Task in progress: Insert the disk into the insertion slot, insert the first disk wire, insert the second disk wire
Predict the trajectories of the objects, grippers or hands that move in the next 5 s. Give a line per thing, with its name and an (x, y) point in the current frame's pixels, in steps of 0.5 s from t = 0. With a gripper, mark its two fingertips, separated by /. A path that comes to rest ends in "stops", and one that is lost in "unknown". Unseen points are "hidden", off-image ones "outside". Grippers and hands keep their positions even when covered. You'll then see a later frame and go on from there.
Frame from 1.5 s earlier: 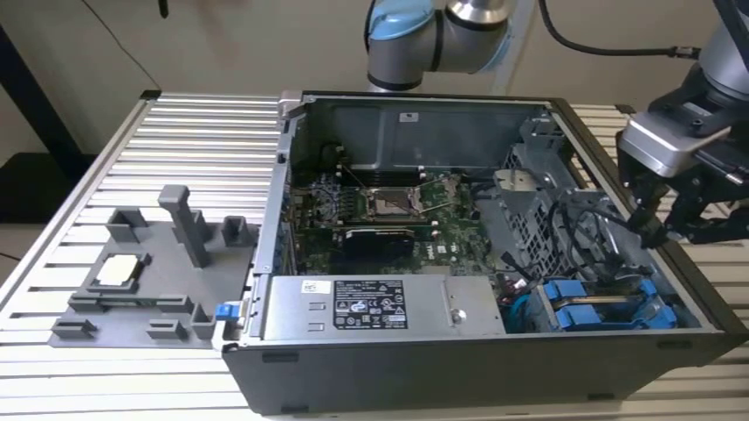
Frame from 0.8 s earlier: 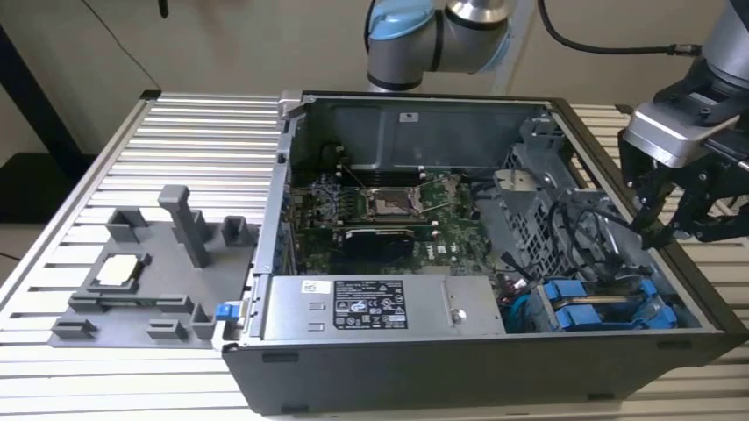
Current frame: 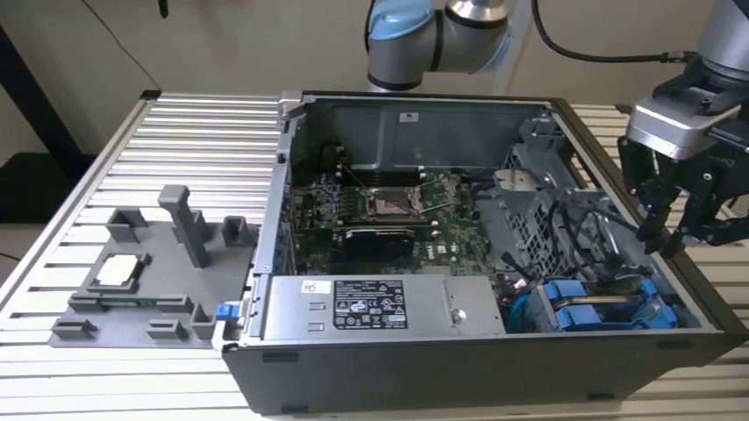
gripper: (649, 235)/(671, 250) (653, 237)/(665, 245) (654, 239)/(663, 245) (652, 241)/(661, 247) (649, 241)/(657, 247) (646, 240)/(654, 246) (643, 239)/(651, 245) (642, 240)/(650, 247) (642, 239)/(649, 246) (648, 248)/(655, 256) (655, 260)/(663, 268)

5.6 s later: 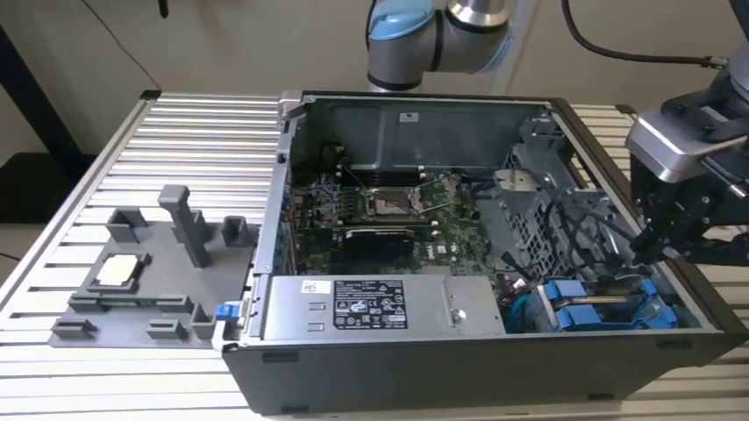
gripper: (644, 247)/(651, 255) (637, 235)/(643, 243) (631, 237)/(637, 245) (629, 239)/(634, 247) (631, 242)/(637, 250) (631, 247)/(637, 255) (633, 253)/(638, 262) (634, 260)/(640, 269) (634, 267)/(639, 276) (630, 271)/(636, 279) (630, 272)/(635, 280)

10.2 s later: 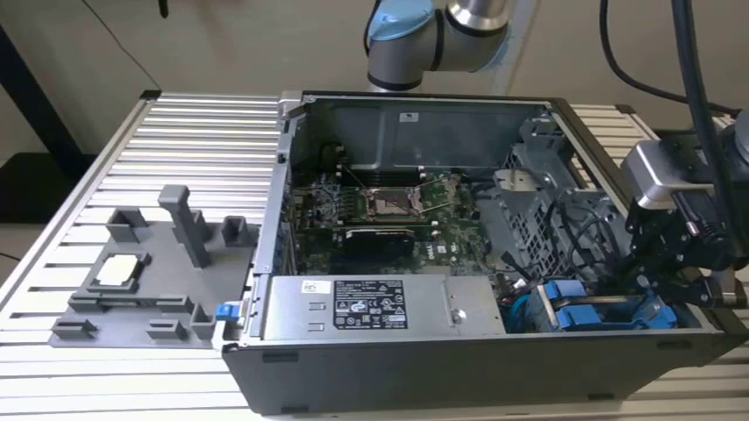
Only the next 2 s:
gripper: (626, 273)/(629, 281) (624, 275)/(627, 283) (622, 275)/(627, 285) (624, 268)/(631, 283) (632, 258)/(640, 274)

